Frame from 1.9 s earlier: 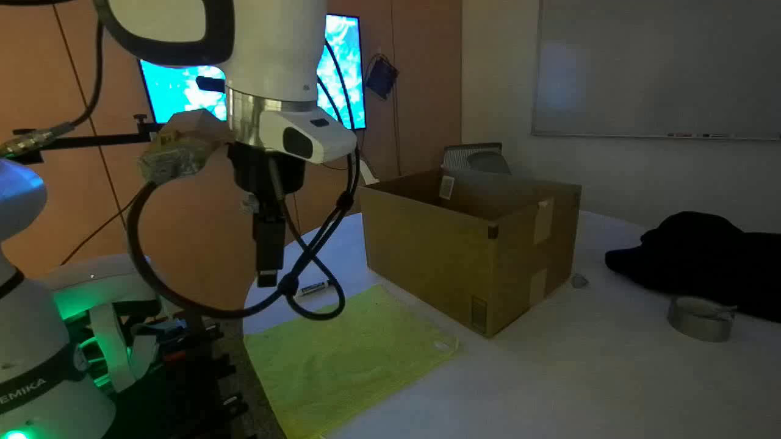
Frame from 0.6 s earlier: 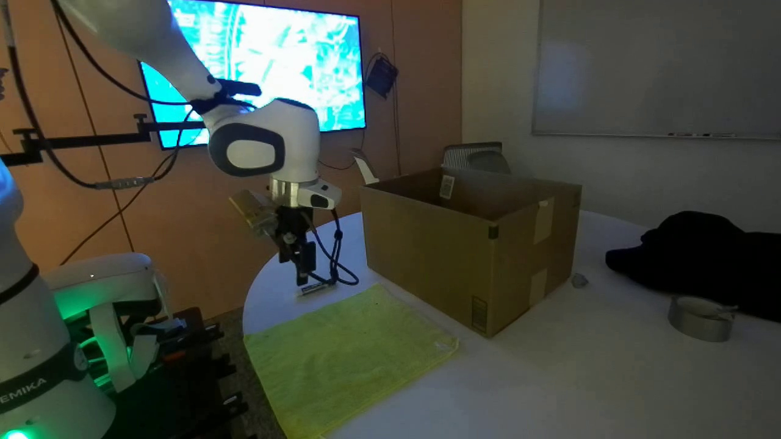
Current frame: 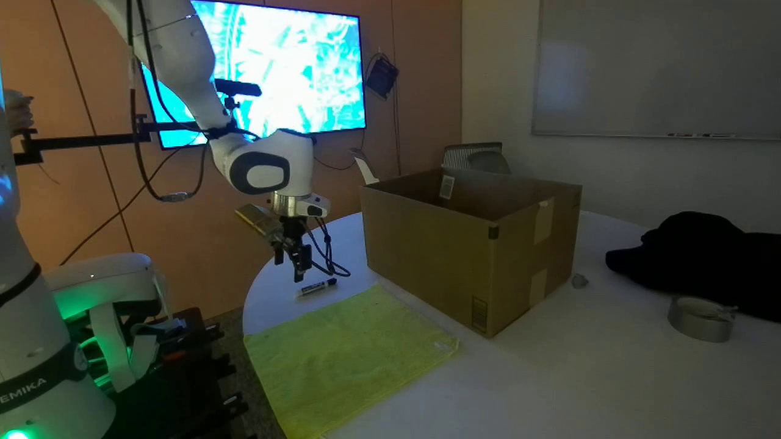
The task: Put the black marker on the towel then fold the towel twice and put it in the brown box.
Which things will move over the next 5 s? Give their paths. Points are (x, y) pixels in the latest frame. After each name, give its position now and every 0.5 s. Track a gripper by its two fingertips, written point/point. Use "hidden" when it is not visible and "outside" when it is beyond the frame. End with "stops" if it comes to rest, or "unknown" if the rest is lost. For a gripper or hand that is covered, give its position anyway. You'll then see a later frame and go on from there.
black marker: (316, 288) (316, 288) (316, 288) (316, 288) (313, 288) (311, 289) (321, 293) (333, 306) (337, 326) (338, 338) (338, 345)
gripper: (298, 280)/(279, 265) (305, 291)/(287, 277) (320, 297)/(300, 286) (323, 295)/(306, 289) (314, 297)/(310, 295) (311, 301)/(308, 300) (323, 304)/(320, 303) (331, 323)/(328, 320) (337, 344)/(334, 341) (335, 357)/(333, 354) (336, 359)/(332, 354)

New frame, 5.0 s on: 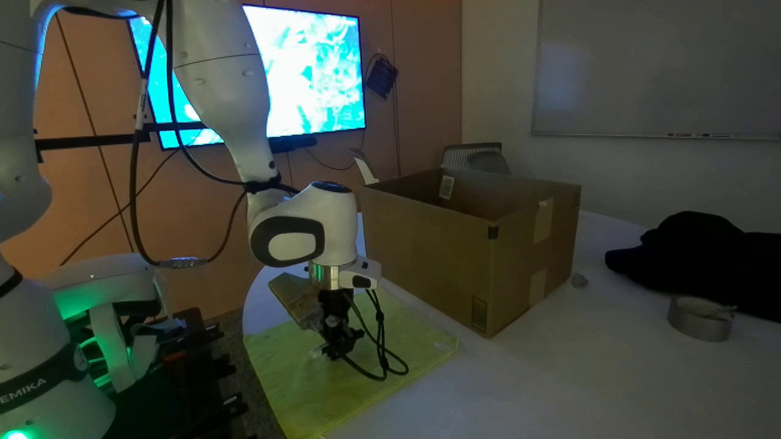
gripper: (336, 359)/(332, 354) (342, 356)/(325, 338) (335, 345)/(312, 322) (310, 337)/(286, 317) (309, 334)/(286, 317) (317, 328)/(295, 313) (316, 329)/(293, 316) (313, 327)/(295, 317) (311, 326)/(306, 323) (313, 325)/(310, 324) (322, 312)/(319, 310)

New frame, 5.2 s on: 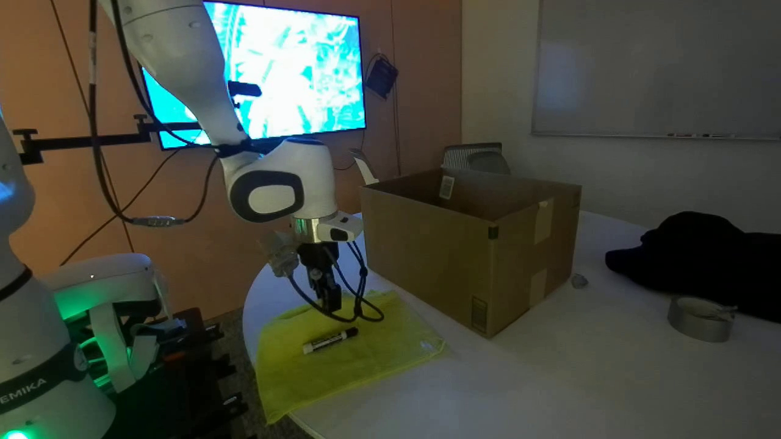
yellow towel: (340, 350) (343, 355) (345, 359) (347, 362) (347, 363) (348, 363) (348, 363) (350, 362) (352, 360) (352, 351) (359, 321)
gripper: (328, 314)/(326, 311) (342, 342)/(341, 337) (348, 360)/(346, 343) (352, 350)/(343, 320) (342, 363)/(325, 335) (337, 370)/(319, 342) (342, 378)/(322, 351) (342, 377)/(331, 363) (339, 373)/(337, 370) (344, 359)/(342, 355) (362, 322)/(359, 319)

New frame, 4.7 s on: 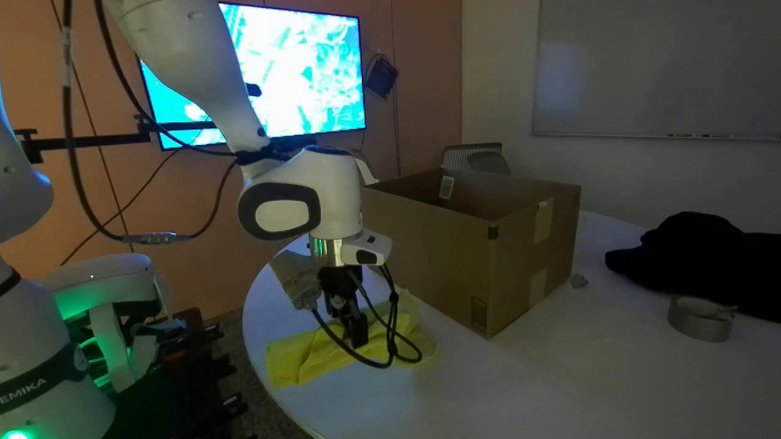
yellow towel: (351, 344) (366, 302) (382, 242) (406, 199) (433, 181) (449, 185) hidden hidden hidden hidden hidden
gripper: (349, 345)/(346, 342) (374, 296)/(372, 293) (392, 233)/(389, 232) (412, 188)/(409, 187) (441, 169)/(438, 167) (455, 189)/(451, 186) (463, 212)/(448, 200) (455, 216)/(433, 200) (439, 200)/(414, 184) (344, 199)/(323, 180) (272, 212)/(258, 187)

